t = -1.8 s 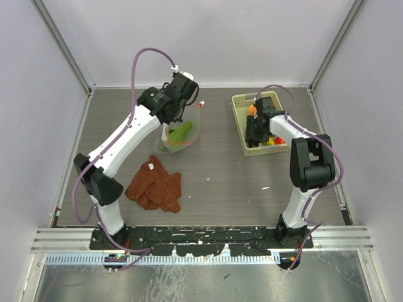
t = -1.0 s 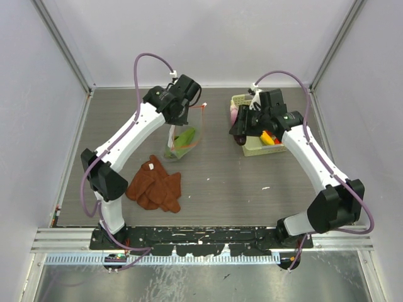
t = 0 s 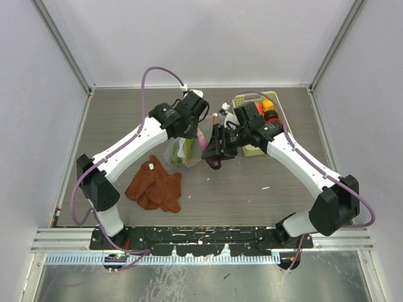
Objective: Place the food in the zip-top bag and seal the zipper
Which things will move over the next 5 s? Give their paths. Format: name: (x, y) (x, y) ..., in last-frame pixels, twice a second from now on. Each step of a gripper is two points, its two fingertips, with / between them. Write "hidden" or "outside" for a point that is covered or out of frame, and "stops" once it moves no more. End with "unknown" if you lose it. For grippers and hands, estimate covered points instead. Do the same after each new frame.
clear zip-top bag with orange zipper: (189, 143) (191, 146) (193, 149) (195, 151) (197, 151) (198, 150) (199, 148) (198, 147) (197, 145) (198, 141) (198, 137)
purple eggplant: (208, 150) (209, 147) (209, 144) (210, 142) (210, 142) (206, 147) (202, 153) (201, 151) (200, 148) (199, 145) (198, 142)
green leafy vegetable: (182, 152) (184, 155) (186, 157) (187, 160) (190, 162) (189, 161) (189, 160) (188, 159) (188, 158) (189, 153) (190, 150)
robot's left gripper: (188, 133)/(189, 133) (193, 137)/(194, 137) (196, 142)/(197, 142) (198, 144)/(199, 144) (203, 146)/(204, 146) (204, 146)/(205, 146) (199, 142)/(200, 142) (197, 140)/(198, 140) (194, 137)/(195, 137) (185, 130)/(186, 130) (185, 128)/(186, 128)
robot's right gripper: (203, 158)/(210, 160) (200, 156)/(209, 159) (199, 148)/(207, 152) (201, 145)/(208, 149) (201, 143)/(210, 148) (199, 145)/(211, 151) (204, 140)/(217, 143) (218, 133)/(231, 135) (218, 139)/(218, 139) (218, 121)/(218, 121) (220, 127)/(223, 126)

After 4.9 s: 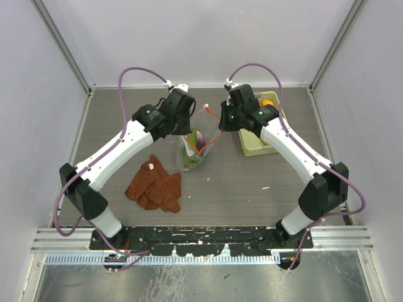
clear zip-top bag with orange zipper: (198, 137) (198, 137) (197, 137) (197, 137) (197, 137) (197, 137) (198, 137) (198, 137) (199, 140) (200, 143) (200, 145)
purple eggplant: (198, 142) (198, 143) (198, 144) (198, 144) (198, 144) (198, 144) (198, 145) (199, 145) (200, 147) (202, 149) (203, 151)
yellow banana: (264, 135) (264, 135) (264, 135) (263, 134) (262, 133) (261, 131) (259, 126) (255, 120) (236, 126) (216, 136) (209, 139)
green leafy vegetable: (190, 150) (190, 151) (190, 152) (190, 152) (190, 152) (190, 152) (190, 152) (191, 153) (192, 155) (192, 158) (193, 160)
robot's left gripper: (185, 128)/(186, 128) (185, 129)/(186, 129) (185, 129)/(186, 129) (186, 130)/(187, 130) (186, 130)/(187, 130) (186, 130)/(187, 131) (186, 130)/(187, 130) (190, 130)/(190, 130) (193, 133)/(194, 133) (196, 135)/(196, 135) (198, 137)/(199, 137)
robot's right gripper: (220, 127)/(222, 127) (226, 119)/(241, 119) (249, 126)/(267, 128) (255, 135)/(273, 137) (253, 143)/(267, 145) (255, 143)/(263, 144) (255, 139)/(263, 140) (250, 135)/(258, 137) (235, 139)/(242, 141) (211, 153)/(217, 155) (208, 158)/(214, 162)

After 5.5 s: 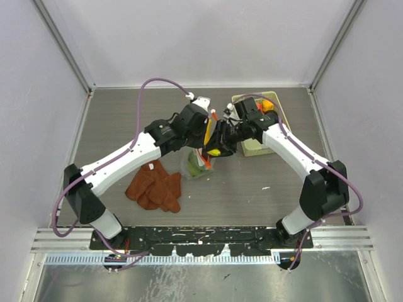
clear zip-top bag with orange zipper: (200, 147) (201, 148) (201, 147) (203, 146) (203, 144) (204, 140) (204, 140) (200, 138) (194, 136) stops
purple eggplant: (204, 153) (204, 153) (205, 153) (205, 153) (205, 153) hidden hidden (201, 142) (194, 142) stops
yellow banana: (209, 138) (206, 142) (203, 145) (202, 145) (202, 144) (205, 140) (203, 140) (195, 137) (188, 136) stops
green leafy vegetable: (195, 164) (195, 164) (195, 164) (194, 164) (197, 163) (203, 160) (203, 160) (193, 157) (184, 156) stops
robot's left gripper: (203, 140)/(203, 140) (202, 140)/(202, 140) (201, 139)/(201, 139) (200, 140)/(201, 140) (199, 139)/(200, 139) (189, 136)/(190, 136) (186, 136)/(187, 136) (181, 132)/(181, 132) (182, 129)/(183, 129) stops
robot's right gripper: (203, 152)/(209, 156) (201, 146)/(209, 152) (202, 142)/(213, 149) (215, 132)/(230, 135) (225, 137)/(226, 137) (215, 128)/(215, 128) (227, 127)/(227, 127) (225, 123)/(226, 123) (229, 114)/(241, 115) (253, 119)/(274, 122) (264, 120)/(286, 123)

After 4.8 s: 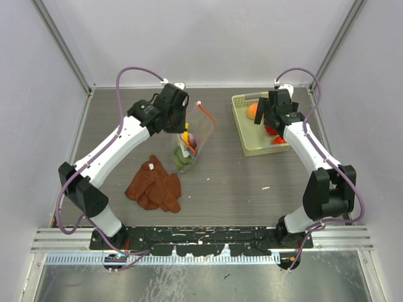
purple eggplant: (191, 143) (191, 143) (191, 143) (192, 144) (192, 144) (193, 145) (194, 146) (195, 147) stops
red apple: (273, 127) (273, 127) hidden (270, 126) (268, 123) (255, 119) (232, 120) (207, 126) (202, 133) (201, 140) (199, 138)
robot's right gripper: (261, 120)/(284, 123) (264, 127)/(284, 129) (264, 129)/(284, 129) (263, 126)/(281, 127) (260, 122)/(278, 124) (250, 112)/(270, 114) (213, 118)/(232, 114) (193, 128)/(209, 122) (192, 131)/(208, 126) (191, 131)/(210, 126) (203, 126)/(223, 121)

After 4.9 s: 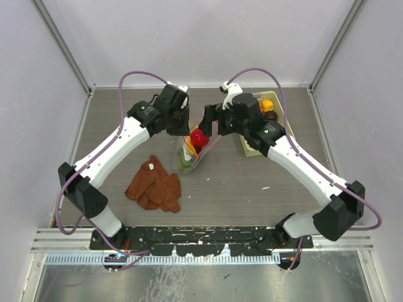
red-orange pear: hidden (280, 140) (280, 140) (285, 144) (290, 143) (289, 140) (285, 139) (282, 139) (281, 139) (280, 127) (257, 118)
pale green basket: (263, 123) (263, 123) (263, 123) (266, 127) (269, 130) stops
orange peach: (255, 111) (255, 111) (255, 111) (255, 116) (255, 120) stops
robot's right gripper: (200, 127)/(220, 122) (240, 122)/(262, 124) (258, 130)/(279, 137) (265, 137)/(283, 145) (266, 134)/(284, 141) (281, 128)/(299, 137) (275, 132)/(293, 140) (275, 134)/(289, 140) (274, 136)/(287, 142) (272, 124)/(284, 130) (248, 113)/(261, 119)

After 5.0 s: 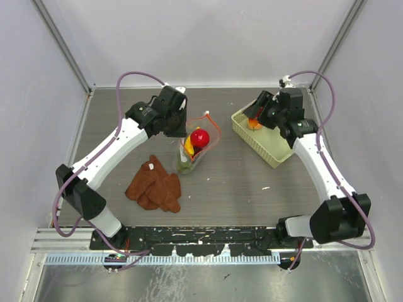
red apple: (200, 138) (200, 138) (200, 139) (199, 140) (199, 139) (198, 139) (198, 138) (199, 136) (202, 133) (193, 134) (187, 135)
red-orange pear: (254, 118) (224, 114) (205, 129) (193, 142) (189, 152) (186, 158) (187, 158) (188, 158) (193, 158) (186, 159) (183, 159)
green leafy vegetable: (185, 160) (185, 160) (185, 160) (185, 160) (186, 162) (186, 162) (188, 163) (192, 164) (199, 164) (190, 165) (183, 165)
robot's left gripper: (184, 134)/(185, 134) (185, 134)/(185, 134) (185, 134)/(186, 134) (184, 134)/(185, 134) (183, 136)/(183, 136) (180, 136)/(181, 136) (180, 137)/(181, 137) (178, 135)/(179, 135) stops
robot's right gripper: (245, 112)/(257, 118) (215, 111)/(225, 116) (191, 128)/(200, 133) (185, 134)/(196, 139) (184, 136)/(198, 140) (203, 126)/(220, 130) (207, 139)/(220, 141) (209, 128)/(209, 128) (208, 125)/(208, 125) (207, 126)/(211, 126) (222, 113)/(239, 114)

